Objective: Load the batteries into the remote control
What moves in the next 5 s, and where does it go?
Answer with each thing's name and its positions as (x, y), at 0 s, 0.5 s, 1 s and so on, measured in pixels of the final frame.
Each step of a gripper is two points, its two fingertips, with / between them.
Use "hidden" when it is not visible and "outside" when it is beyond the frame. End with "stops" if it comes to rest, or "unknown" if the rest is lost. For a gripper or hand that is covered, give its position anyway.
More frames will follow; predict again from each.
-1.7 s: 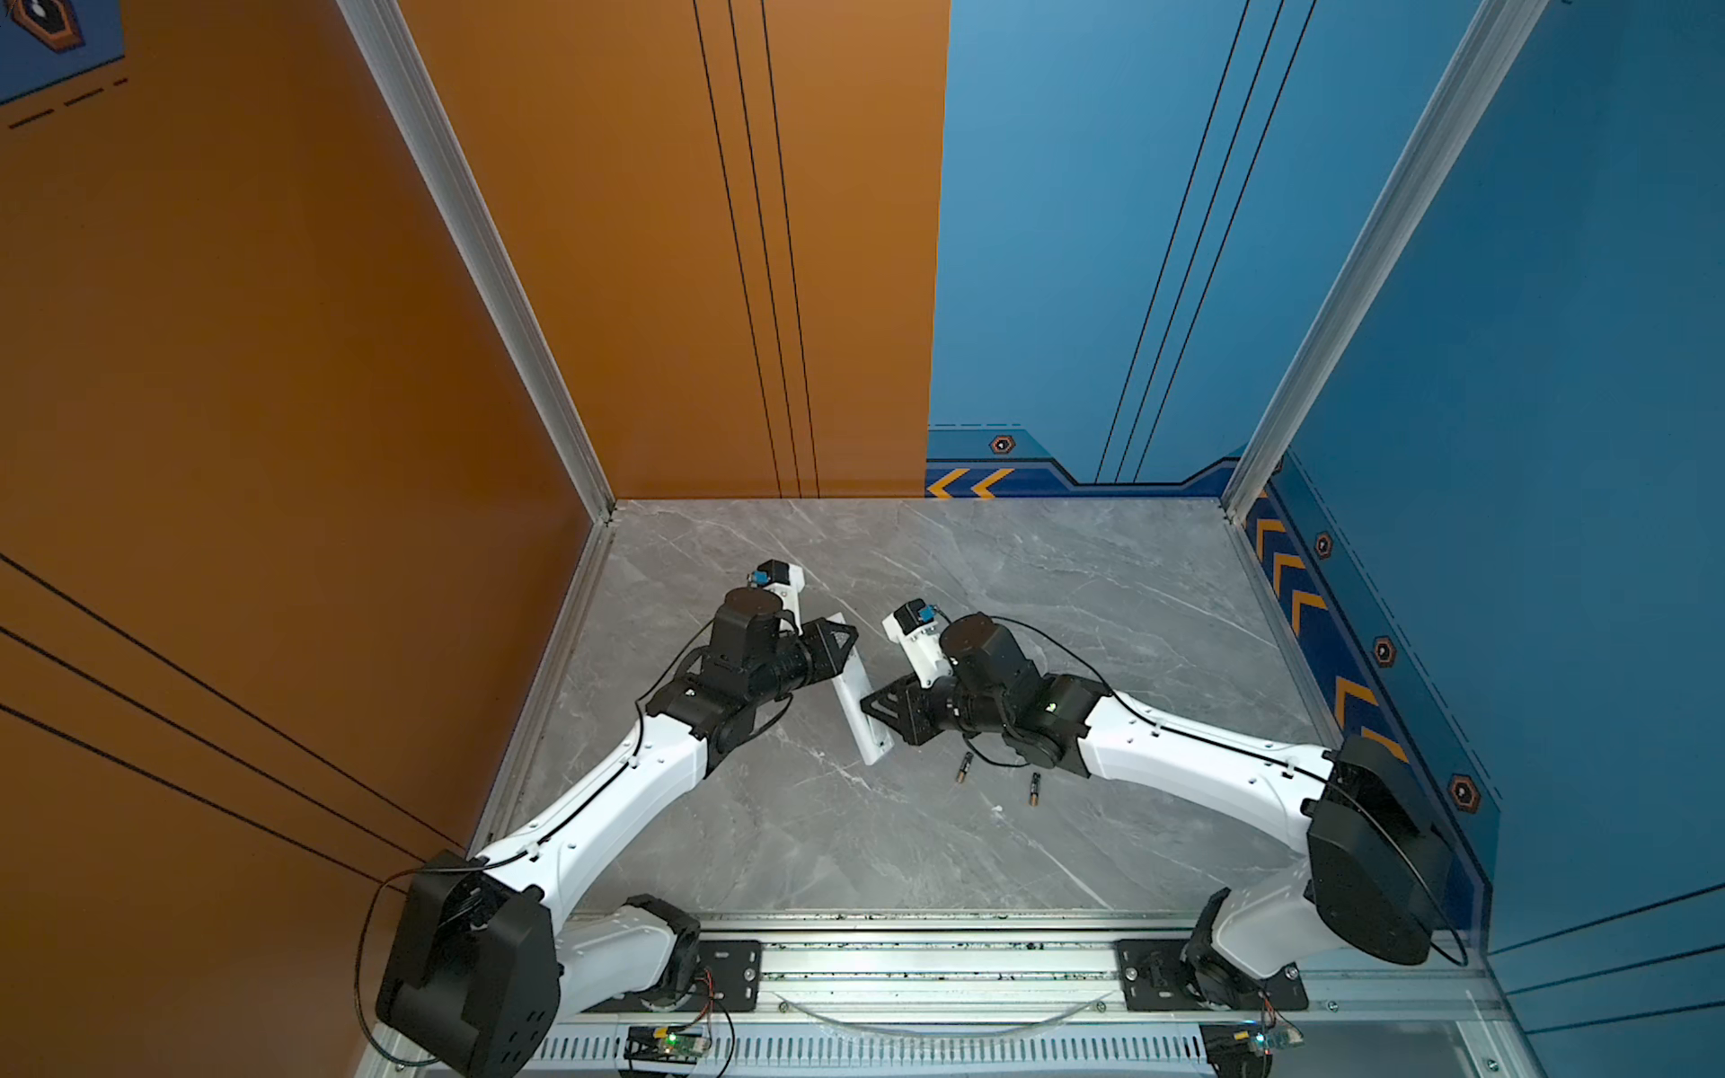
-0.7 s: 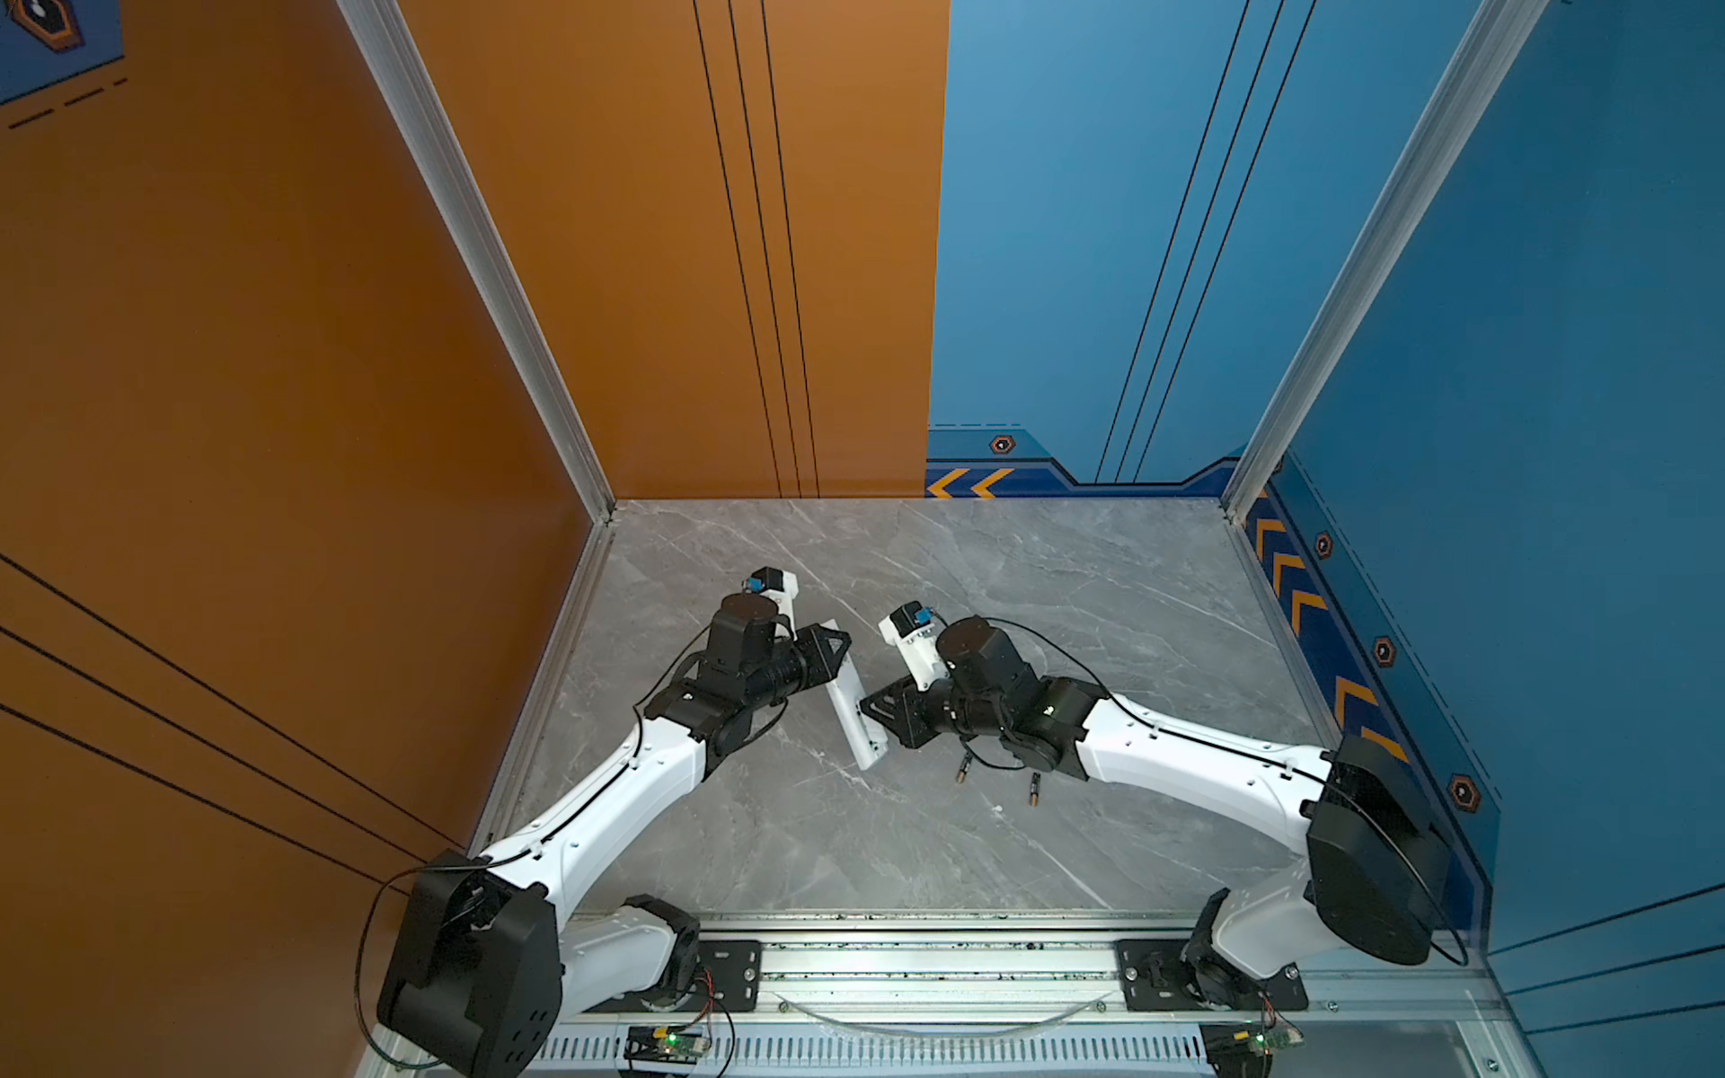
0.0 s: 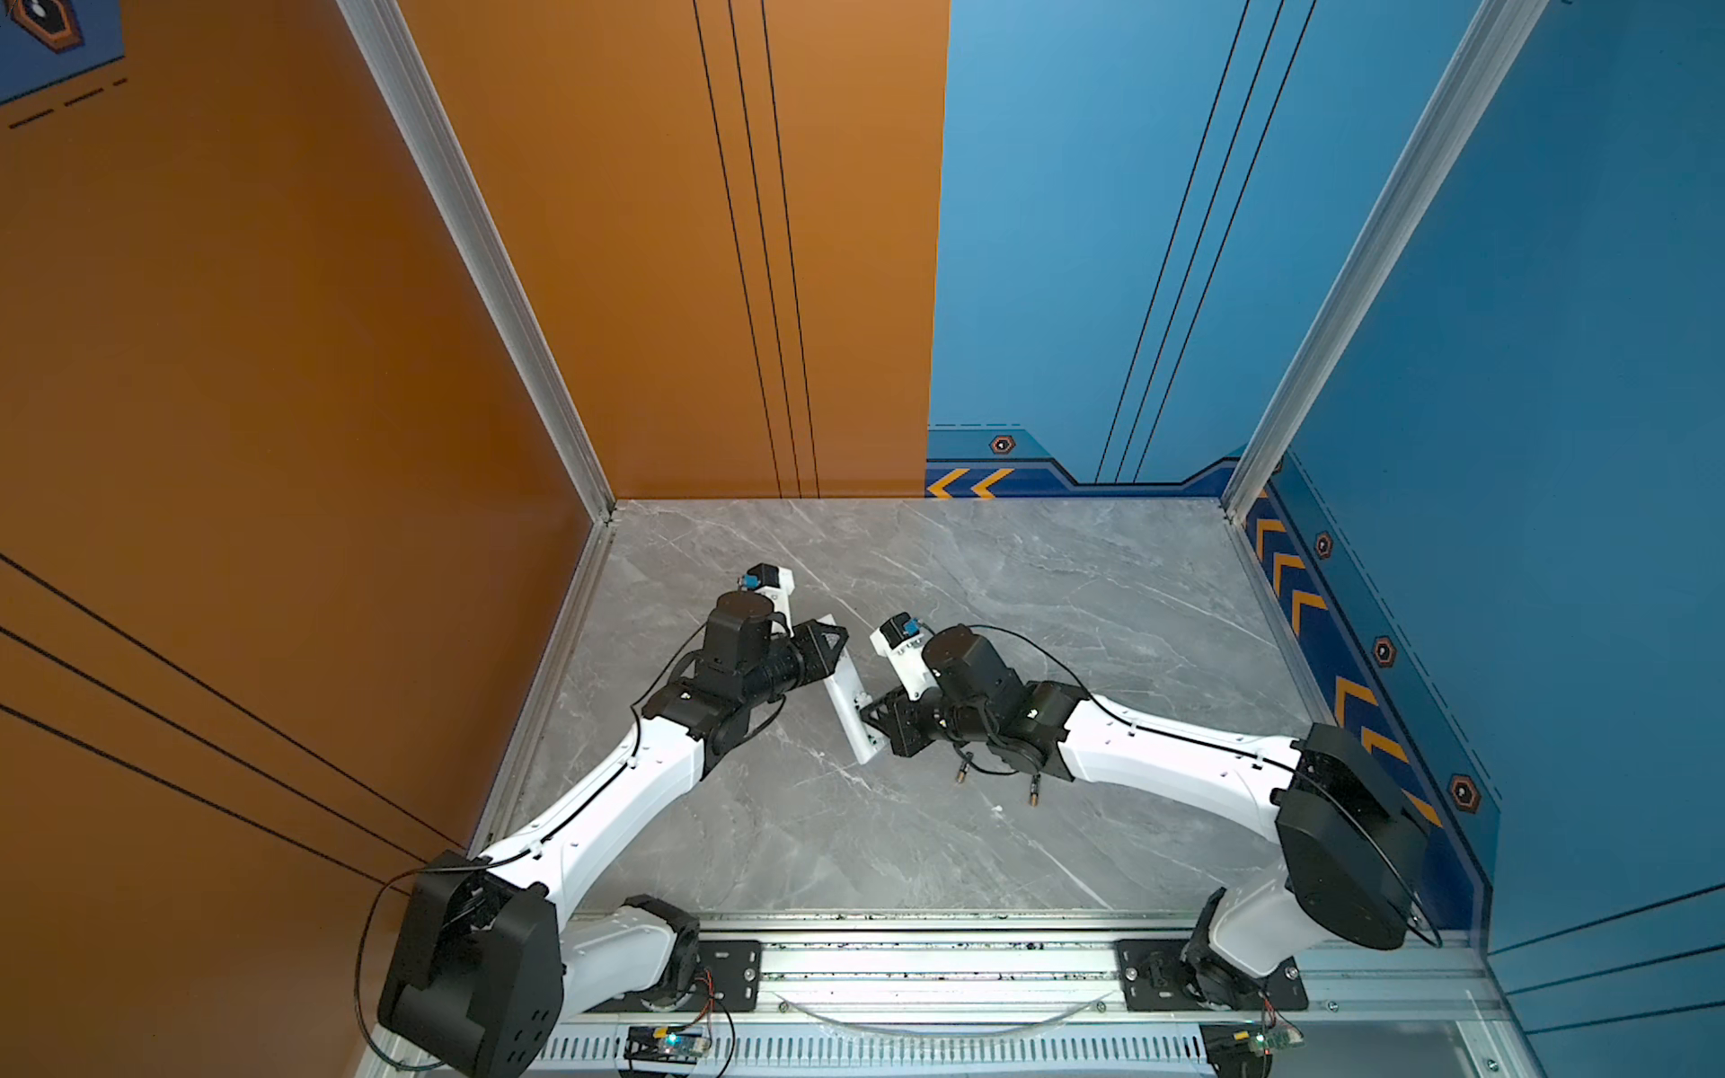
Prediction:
white remote control: (846, 690) (845, 688) (836, 687) (825, 691) (815, 693) (807, 693) (803, 694) (804, 697) (806, 702) (810, 706) (824, 711)
white battery cover: (862, 730) (862, 725) (886, 702) hidden hidden hidden hidden hidden hidden hidden hidden
robot's left gripper: (836, 637)/(845, 633) (833, 638)/(842, 634) (826, 635)/(835, 631) (808, 641)/(817, 637) (799, 642)/(807, 638) (792, 641)/(800, 637) (789, 642)/(797, 638) (786, 644)/(795, 640) (789, 644)/(797, 640) (800, 653)/(809, 651) (822, 656)/(831, 655)
robot's right gripper: (864, 714)/(869, 711) (869, 713)/(870, 711) (885, 703)/(887, 702) (952, 673)/(954, 672) (974, 679)/(976, 678) (980, 686)/(982, 685) (970, 697)/(978, 690) (961, 704)/(975, 691) (953, 709)/(974, 696) (966, 752)/(987, 745) (994, 751)/(1015, 746)

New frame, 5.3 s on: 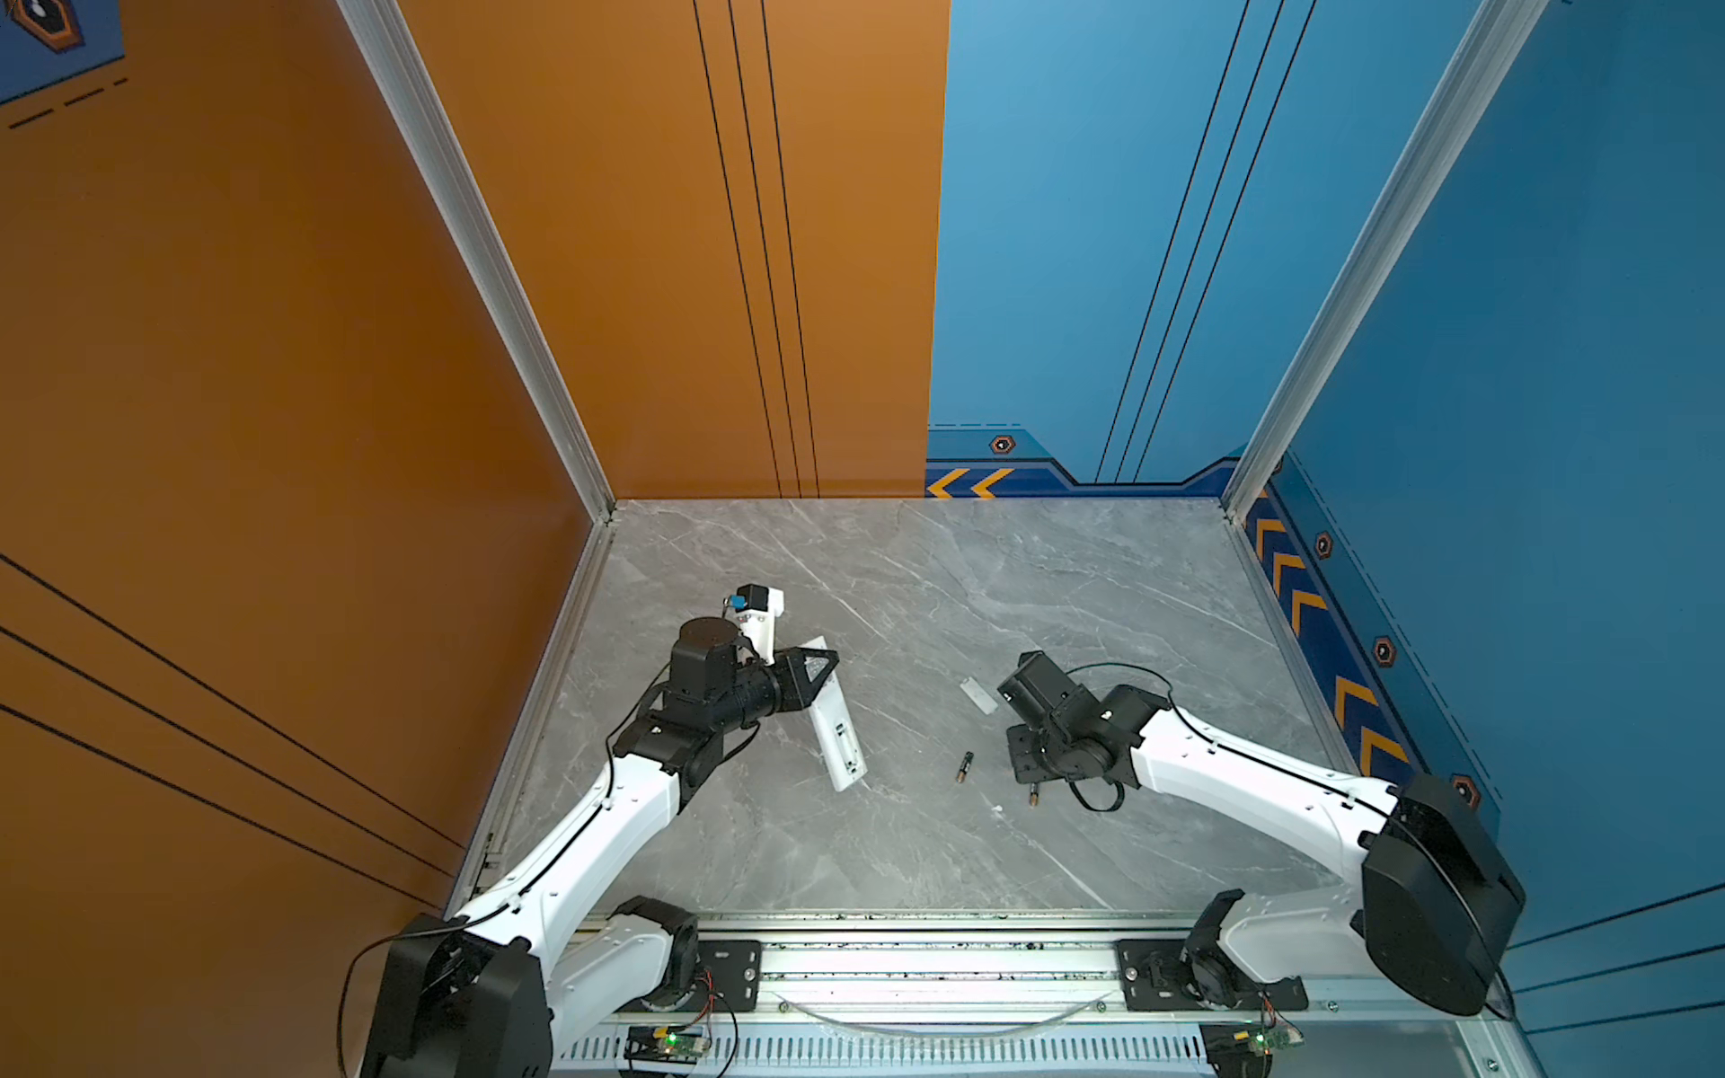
white remote control: (830, 714) (844, 722) (848, 718) (852, 714) (854, 715) (854, 720) (854, 722) (854, 723) (852, 725) (852, 741) (854, 744)
robot's left gripper: (828, 659)/(837, 658) (842, 667)/(850, 666) (849, 665)/(857, 664) (853, 660)/(861, 659) (853, 662)/(861, 661) (852, 668)/(860, 667) (851, 670)/(859, 669) (851, 667)/(859, 666) (850, 670)/(858, 668) (848, 686)/(855, 684) (849, 693)/(855, 691)
robot's right gripper: (1020, 755)/(1042, 752) (1055, 765)/(1077, 764) (1056, 768)/(1078, 770) (1041, 773)/(1062, 776) (1026, 786)/(1047, 788) (1028, 798)/(1047, 799) (1027, 800)/(1044, 801) (1035, 801)/(1042, 801) (1037, 801)/(1041, 801) (1026, 804)/(1029, 804) (945, 790)/(949, 789)

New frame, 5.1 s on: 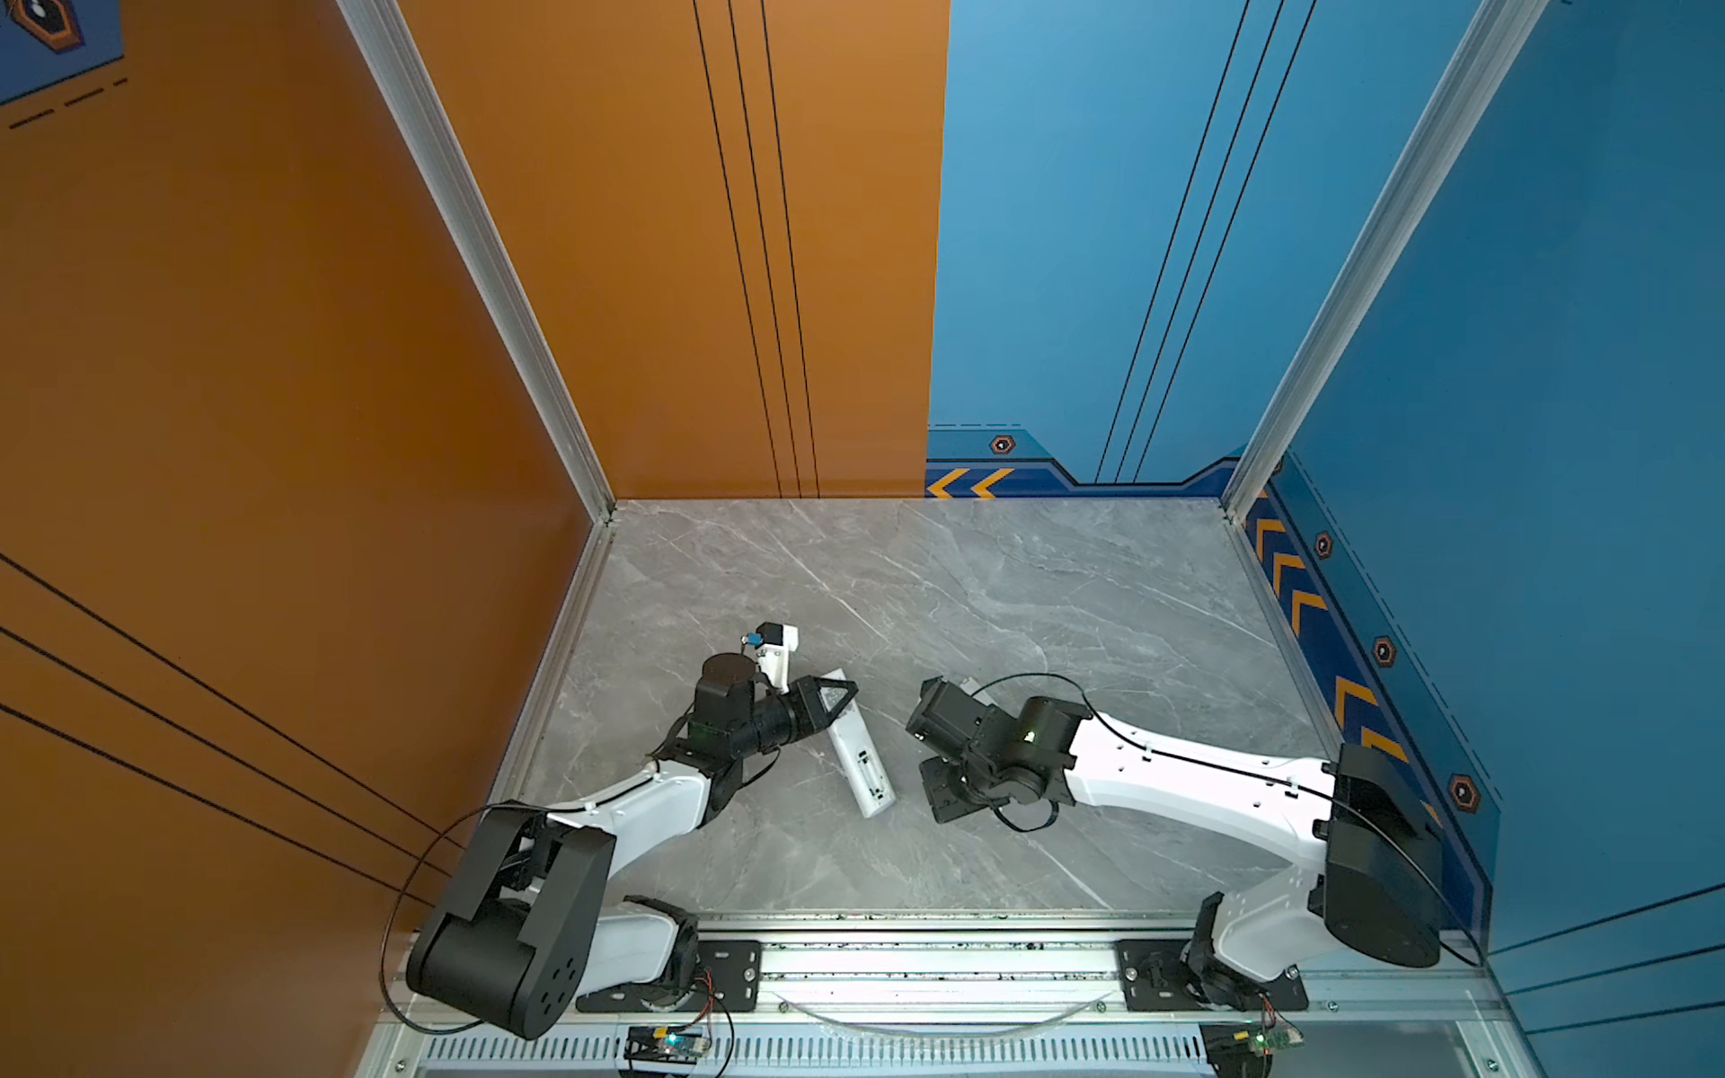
robot's right gripper: (940, 791)/(943, 789) (906, 792)/(909, 791) (892, 801)/(895, 800) (891, 806)/(894, 804) (893, 803)/(897, 801) (892, 806)/(896, 805) (890, 801)/(894, 800) (885, 802)/(894, 799) (883, 799)/(898, 794) (879, 783)/(902, 774) (900, 769)/(926, 737)

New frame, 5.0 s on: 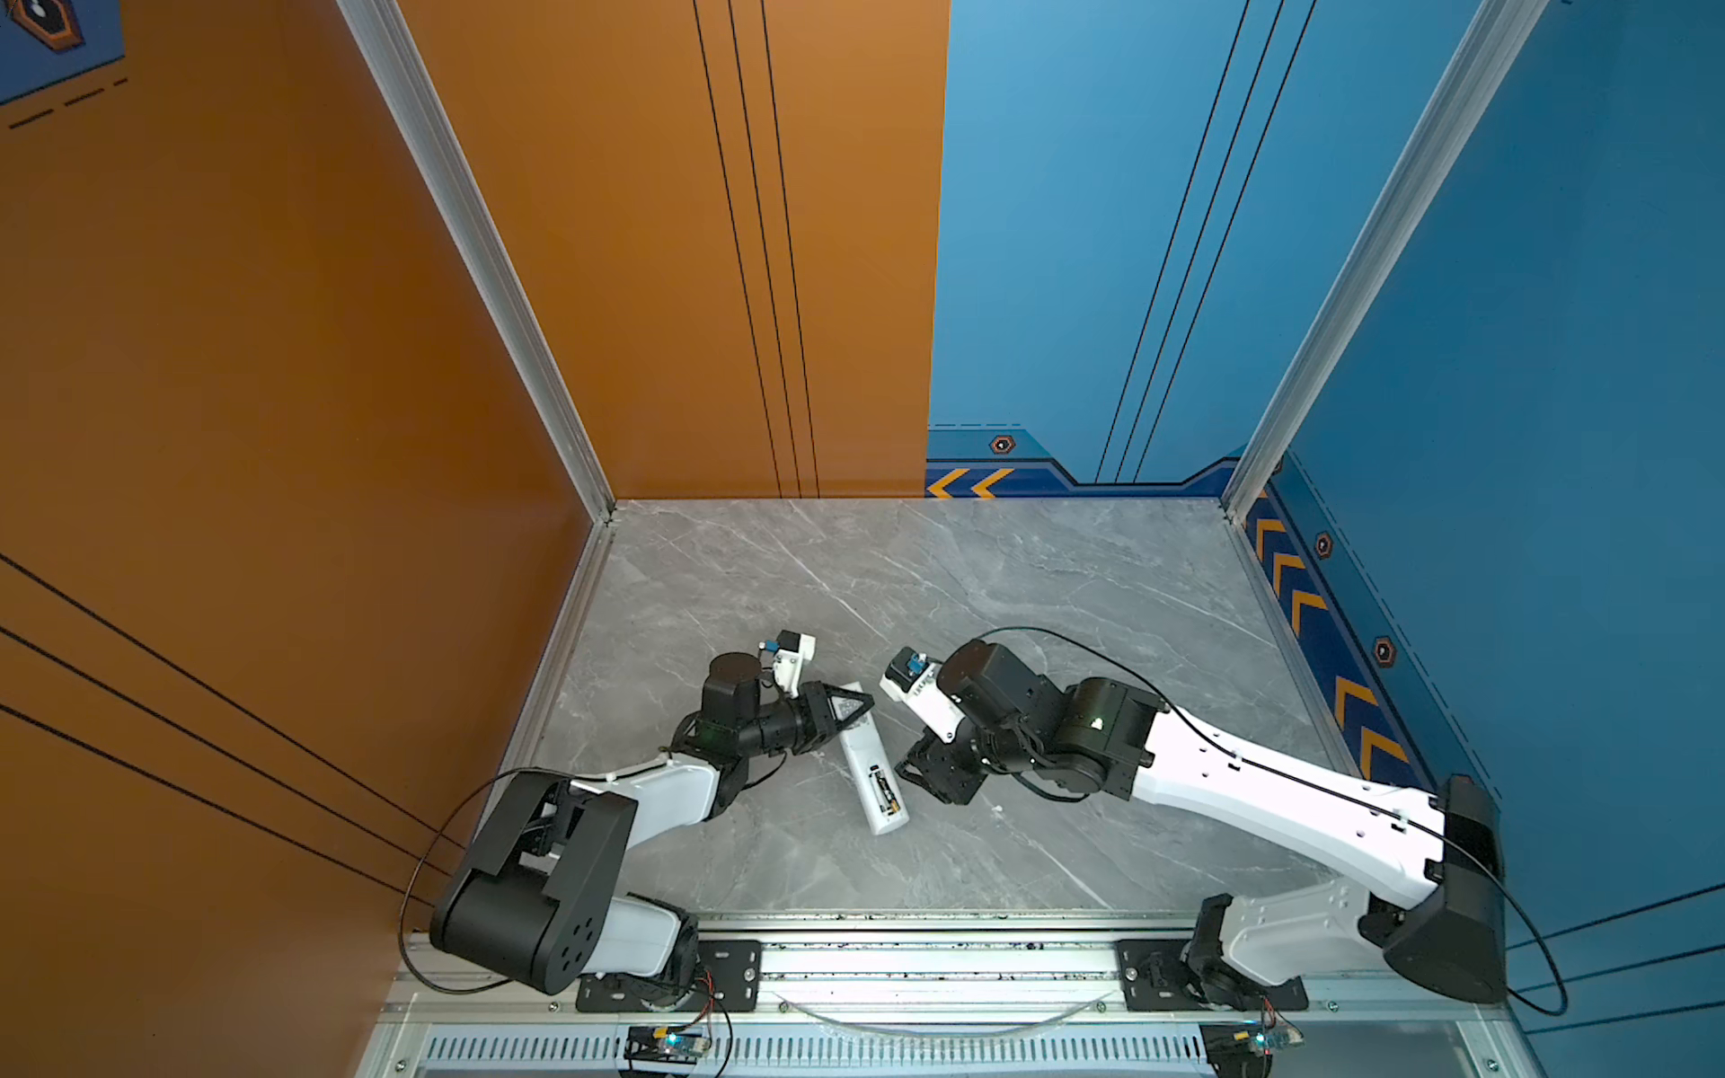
robot's right gripper: (900, 769)/(926, 737) (913, 838)/(921, 778) (915, 837)/(914, 789) (904, 833)/(900, 797) (905, 829)/(901, 799) (901, 828)/(897, 803) (901, 826)/(898, 805) (899, 823)/(896, 806) stops

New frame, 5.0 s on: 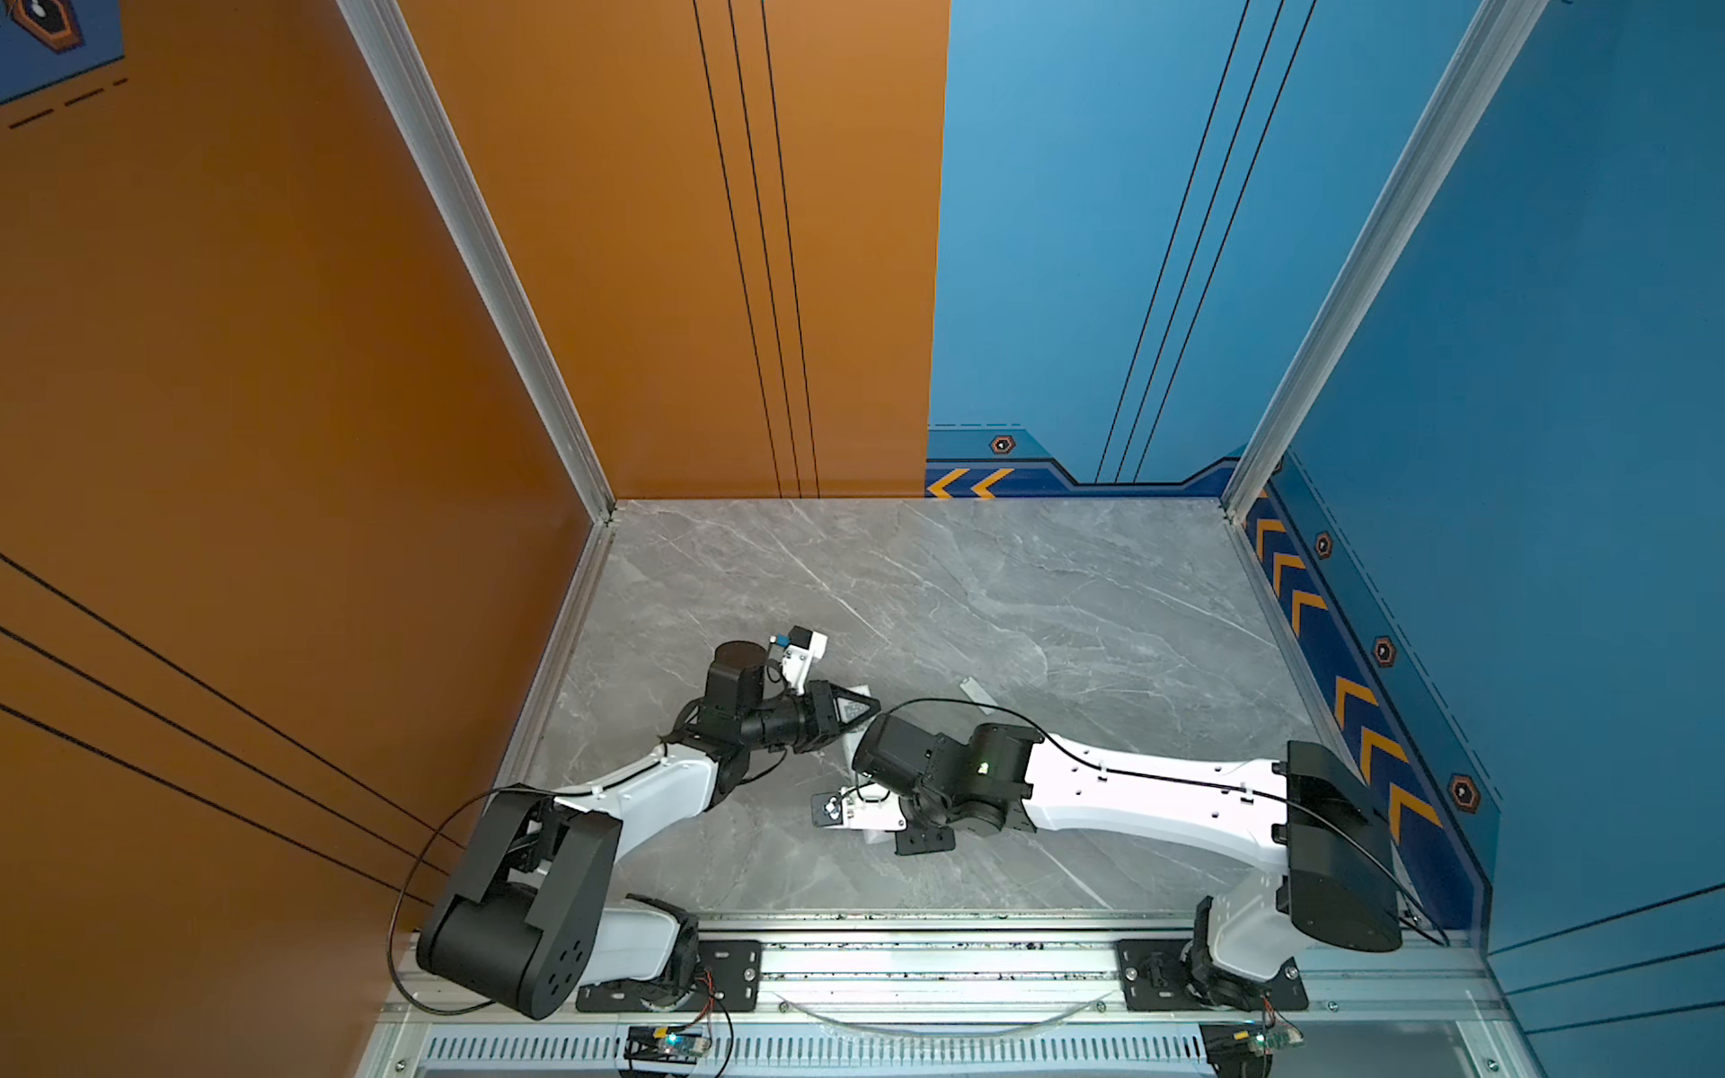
robot's right gripper: (889, 813)/(888, 805) (891, 808)/(891, 800) (893, 807)/(891, 793) (894, 806)/(892, 790) (896, 804)/(895, 789) (897, 805)/(896, 783) (898, 805)/(897, 776) stops

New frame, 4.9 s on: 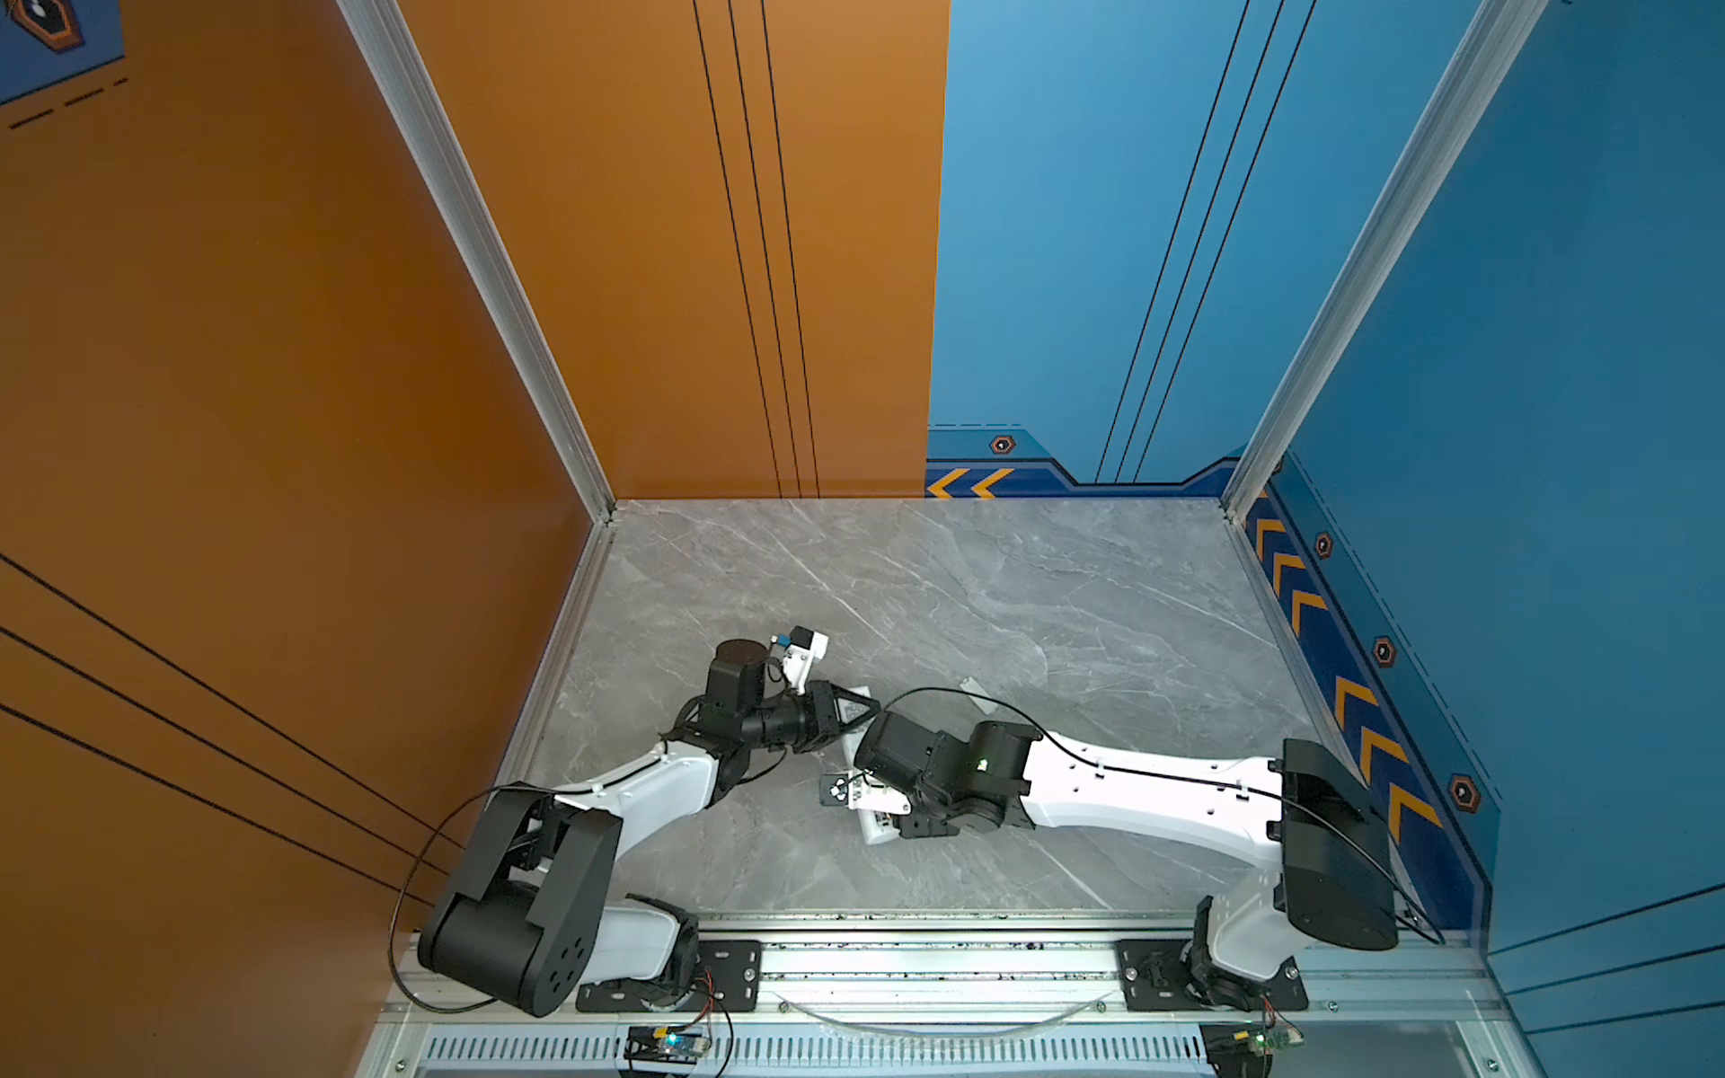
robot's left gripper: (874, 712)/(879, 708) (874, 712)/(879, 709) (874, 713)/(878, 709) (873, 713)/(878, 709) (873, 713)/(878, 710) (872, 713)/(877, 709) (871, 715)/(877, 711) (866, 713)/(872, 709) (852, 700)/(857, 696) stops
robot's right gripper: (903, 802)/(901, 766) (905, 793)/(905, 775) (896, 807)/(896, 800) (894, 814)/(893, 808) (889, 816)/(889, 810) (884, 814)/(884, 812) (883, 817)/(883, 801) (887, 790)/(892, 757) (932, 732)/(961, 700) (954, 792)/(974, 735) (970, 794)/(977, 741)

